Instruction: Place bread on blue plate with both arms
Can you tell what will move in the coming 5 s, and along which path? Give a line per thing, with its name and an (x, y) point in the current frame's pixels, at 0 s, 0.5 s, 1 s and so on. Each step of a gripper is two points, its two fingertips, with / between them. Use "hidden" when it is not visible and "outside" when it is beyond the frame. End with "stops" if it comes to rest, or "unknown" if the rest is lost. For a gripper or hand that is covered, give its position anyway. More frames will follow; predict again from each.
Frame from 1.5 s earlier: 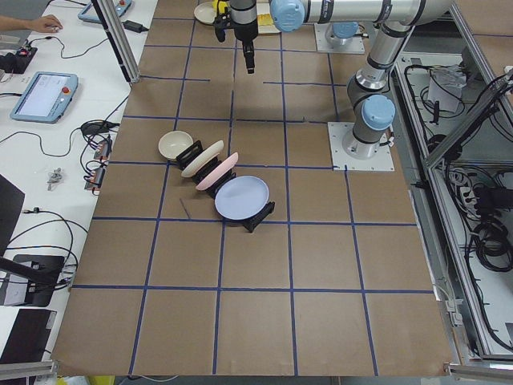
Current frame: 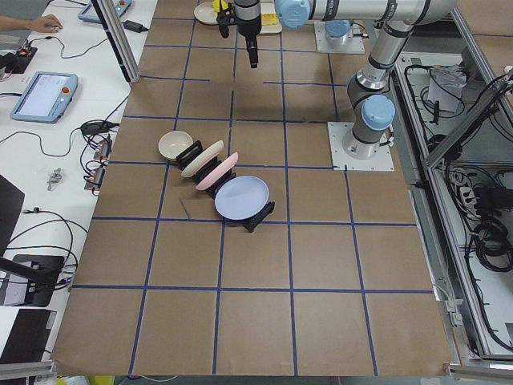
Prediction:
robot's left gripper: (255, 68)/(252, 49) (259, 69)/(256, 51) (258, 81)/(259, 64) (257, 86)/(260, 69) (258, 103)/(266, 86) (263, 133)/(273, 113) (259, 153)/(272, 133) (245, 184)/(260, 164) (222, 208)/(237, 188) (208, 217)/(223, 197) (211, 221)/(226, 202)
robot's right gripper: outside (263, 9)/outside (265, 16)/(264, 8) (267, 20)/(266, 13) stops

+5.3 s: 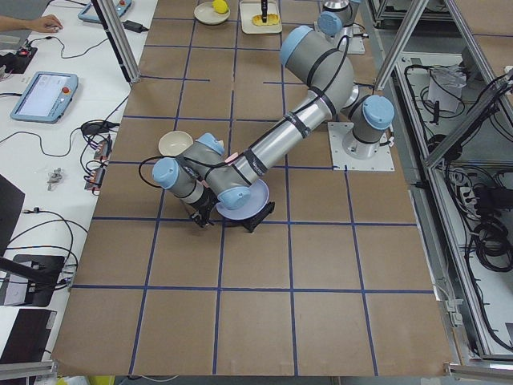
blue plate: (241, 197) (241, 197) (241, 197) (248, 188) (258, 176) (267, 163) (250, 121) (232, 77) (238, 62) (241, 68) (244, 75)
yellow bread: (265, 19) (265, 19) (265, 18) (263, 14) (261, 9) (259, 3) hidden hidden hidden hidden (255, 1)
robot's left gripper: (214, 222)/(228, 202) (219, 225)/(233, 205) (222, 226)/(234, 208) (228, 220)/(230, 216) (233, 204)/(234, 203) (248, 177)/(248, 176) (236, 126)/(237, 125) (228, 94)/(228, 93) (238, 76)/(238, 75) (243, 77)/(243, 73) (234, 97)/(236, 82)
robot's right gripper: (265, 23)/(265, 18) (265, 21)/(265, 20) (264, 18)/(264, 17) (259, 6)/(259, 5) (256, 0)/outside (259, 6)/(259, 5) (260, 6)/(260, 5) outside outside stops

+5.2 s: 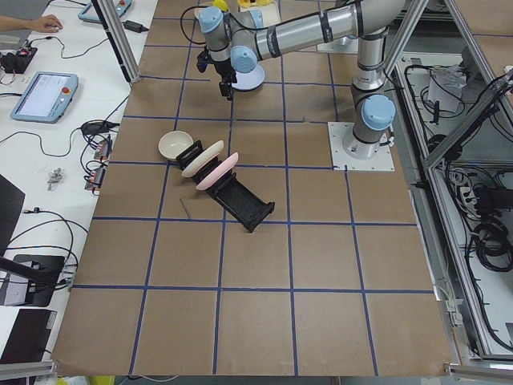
yellow bread: (255, 2) (248, 25) (246, 39) (244, 53) (242, 66) (243, 74) stops
robot's left gripper: (232, 100)/(236, 84) (236, 82)/(242, 67) (242, 72)/(248, 56) (245, 75)/(250, 59) (245, 78)/(250, 62) (249, 79)/(252, 62) (252, 77)/(253, 59) stops
robot's right gripper: (254, 3)/(254, 1) (249, 24)/(249, 22) (237, 46)/(237, 45) (239, 62)/(239, 61) (242, 69)/(242, 67) (245, 74)/(242, 67) (245, 72)/(242, 60) (236, 43)/(234, 30) (225, 6)/outside outside outside

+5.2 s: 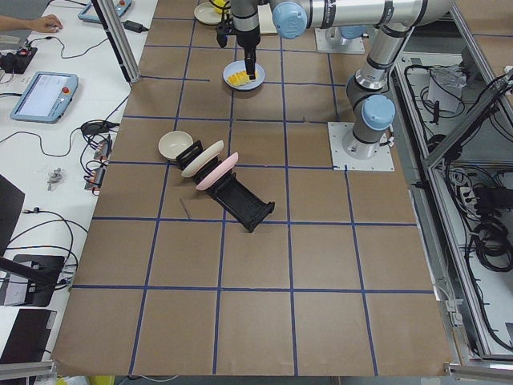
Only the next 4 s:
robot's left gripper: (253, 79)/(254, 62) (254, 82)/(254, 64) (248, 84)/(250, 66) (246, 78)/(248, 61) (253, 69)/(255, 52) (248, 70)/(249, 52) (246, 74)/(247, 55) stops
robot's right gripper: outside outside outside outside outside outside outside outside (256, 34)/(251, 23)

